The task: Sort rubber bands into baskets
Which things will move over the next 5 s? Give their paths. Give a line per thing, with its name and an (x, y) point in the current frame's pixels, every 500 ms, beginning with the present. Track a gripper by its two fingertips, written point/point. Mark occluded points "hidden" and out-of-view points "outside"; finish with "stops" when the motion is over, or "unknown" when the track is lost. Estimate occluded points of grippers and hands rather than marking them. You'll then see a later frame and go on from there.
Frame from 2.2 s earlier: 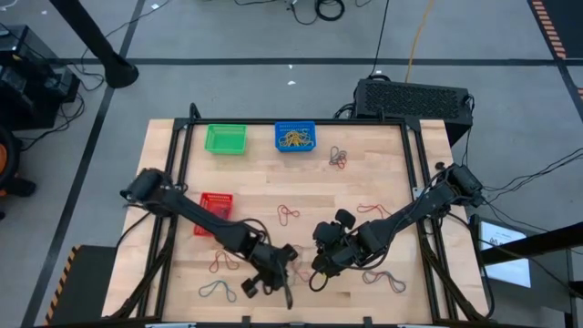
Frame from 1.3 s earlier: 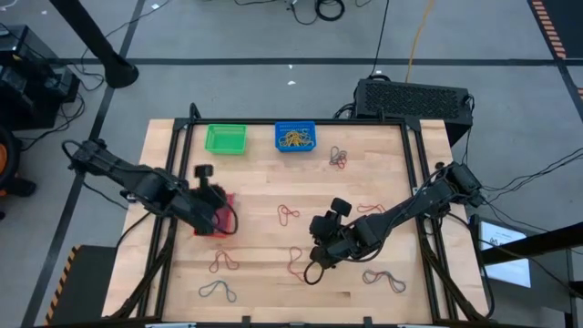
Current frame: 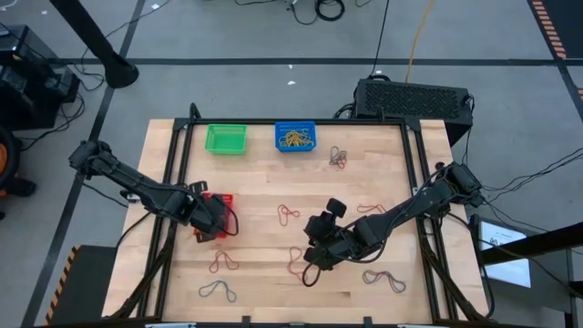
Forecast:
gray rubber band: (218, 291) (218, 291) (218, 291) (218, 291) (218, 291) hidden hidden hidden hidden (217, 217) hidden
robot's left gripper: (214, 211)/(214, 213) (213, 209)/(214, 215) (229, 254)/(226, 261) (226, 283)/(221, 290) (226, 281)/(222, 288) (224, 284)/(224, 285) (227, 269)/(227, 269) (216, 210)/(216, 210) (208, 202)/(208, 202) (208, 204)/(209, 206) (209, 206)/(211, 213)

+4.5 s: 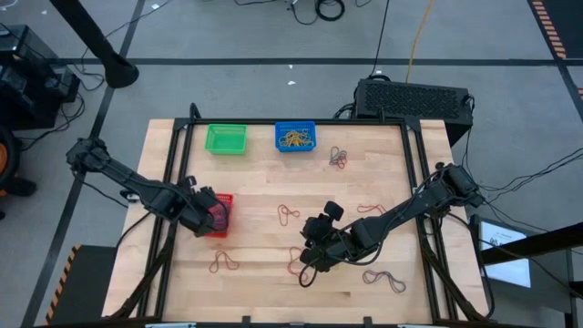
gray rubber band: (338, 157) (338, 157) (338, 157) (338, 157) hidden hidden (338, 159) (322, 168) (295, 184) (281, 192) (285, 191)
robot's left gripper: (208, 204)/(209, 206) (209, 206)/(211, 213) (222, 205)/(223, 213) (256, 201)/(256, 210) (262, 195)/(261, 203) (265, 186)/(265, 195) (265, 183)/(265, 192) (268, 185)/(266, 194) (270, 180)/(269, 189) (282, 185)/(281, 195) (284, 185)/(283, 195)
robot's right gripper: (301, 231)/(306, 221) (302, 234)/(306, 225) (318, 222)/(323, 213) (339, 187)/(345, 180) (334, 152)/(342, 149) (333, 156)/(340, 153) (334, 149)/(334, 149) (320, 141)/(320, 141) (293, 167)/(293, 167) (284, 180)/(284, 180) (285, 181)/(285, 181)

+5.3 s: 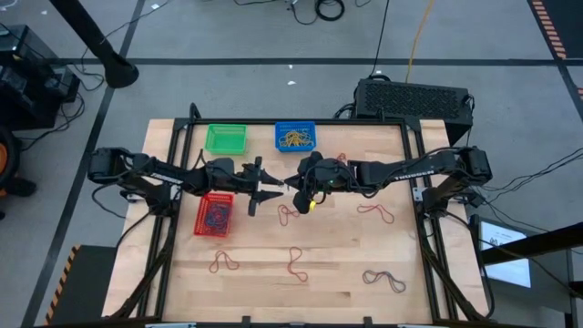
gray rubber band: (286, 191) (285, 191) (253, 200) (221, 208) (218, 211) (217, 214) stops
robot's left gripper: (284, 185)/(283, 194) (284, 189)/(284, 189) (280, 191)/(280, 191) (232, 201)/(232, 201) (218, 206)/(218, 206) (217, 213)/(217, 215) (223, 211)/(223, 216) (263, 200)/(262, 207) (273, 210)/(271, 216) stops
robot's right gripper: (285, 181)/(285, 181) (285, 181)/(285, 181) (289, 187)/(291, 183) (303, 210)/(305, 203) (304, 218)/(306, 211) (310, 230)/(312, 223) (322, 249)/(324, 243) (348, 265)/(353, 261) (356, 278)/(362, 274) (362, 283)/(368, 279) (364, 281)/(367, 278)

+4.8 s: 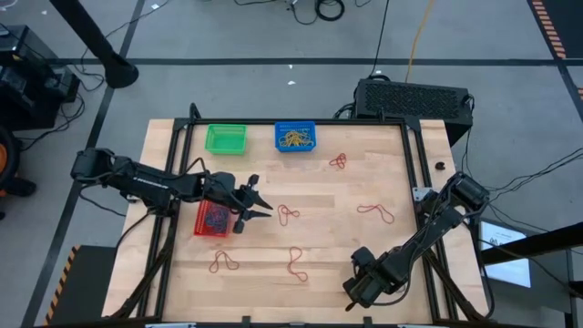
gray rubber band: (384, 281) (384, 281) (384, 281) hidden hidden hidden hidden hidden hidden (292, 224) (247, 216)
robot's left gripper: (273, 210)/(271, 216) (272, 210)/(271, 217) (272, 210)/(270, 217) (271, 212)/(269, 219) (283, 216)/(280, 222) (303, 215)/(299, 228) (314, 215)/(309, 232) (313, 216)/(311, 226) (312, 221)/(312, 221) (306, 221)/(306, 221) (246, 217)/(246, 217)
robot's right gripper: (364, 281)/(368, 278) (365, 279)/(369, 277) (365, 279)/(366, 279) (375, 265)/(375, 265) (350, 238)/(350, 238) (310, 226)/(310, 226) (304, 218)/(304, 218) (304, 218)/(304, 218) (304, 218)/(304, 218) (307, 223)/(309, 214) (307, 223)/(311, 214)

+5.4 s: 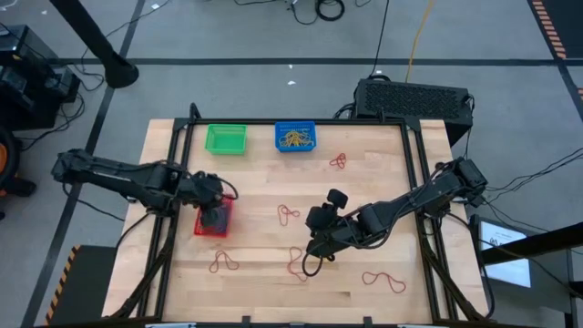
robot's left gripper: (222, 205)/(222, 205) (217, 214)/(218, 218) (231, 210)/(231, 217) (286, 209)/(285, 217) (294, 208)/(292, 215) (288, 216)/(287, 221) (279, 208)/(279, 208) (250, 151)/(250, 151) (230, 130)/(230, 130) (228, 140)/(229, 142) (226, 134)/(229, 140)

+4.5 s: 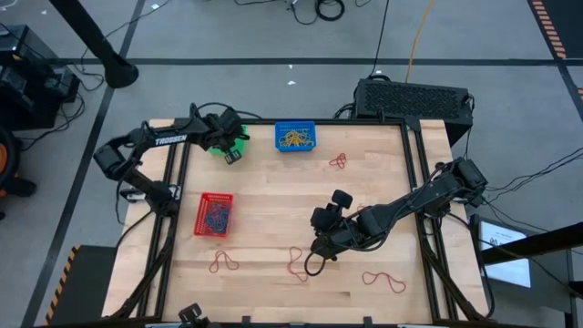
red rubber band: (339, 161) (339, 161) (339, 161) hidden hidden hidden (308, 202) (306, 207) (302, 216) (301, 222) (299, 224)
robot's left gripper: (228, 140)/(229, 142) (226, 134)/(229, 140) (257, 167)/(258, 173) (260, 180)/(259, 188) (264, 173)/(263, 181) (272, 180)/(271, 189) (289, 193)/(287, 202) (301, 207)/(298, 220) (302, 206)/(298, 226) (307, 214)/(302, 229) (304, 222)/(304, 222)
robot's right gripper: (313, 221)/(317, 212) (313, 221)/(317, 212) (321, 203)/(326, 195) (330, 170)/(334, 164) (337, 170)/(342, 164) (336, 164)/(337, 164) (310, 181)/(310, 181) (302, 215)/(302, 215) (303, 222)/(303, 222) stops

